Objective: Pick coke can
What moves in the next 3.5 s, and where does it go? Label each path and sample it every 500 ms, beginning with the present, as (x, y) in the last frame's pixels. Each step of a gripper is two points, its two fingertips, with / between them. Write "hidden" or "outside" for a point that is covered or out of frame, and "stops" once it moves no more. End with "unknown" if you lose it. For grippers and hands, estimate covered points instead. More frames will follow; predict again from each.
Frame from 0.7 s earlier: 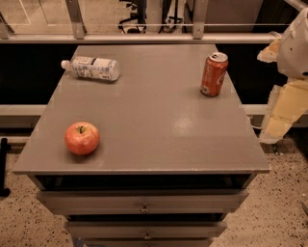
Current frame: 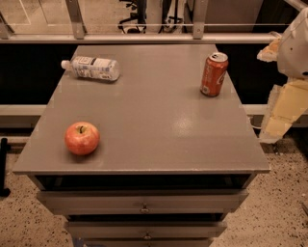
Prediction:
robot gripper: (266, 140)/(258, 57) (251, 131)/(254, 59) (236, 121)/(250, 62) (221, 111)/(244, 62) (212, 102)/(238, 61) (206, 95)/(233, 61) (198, 88)/(220, 63) (195, 80)/(208, 64)

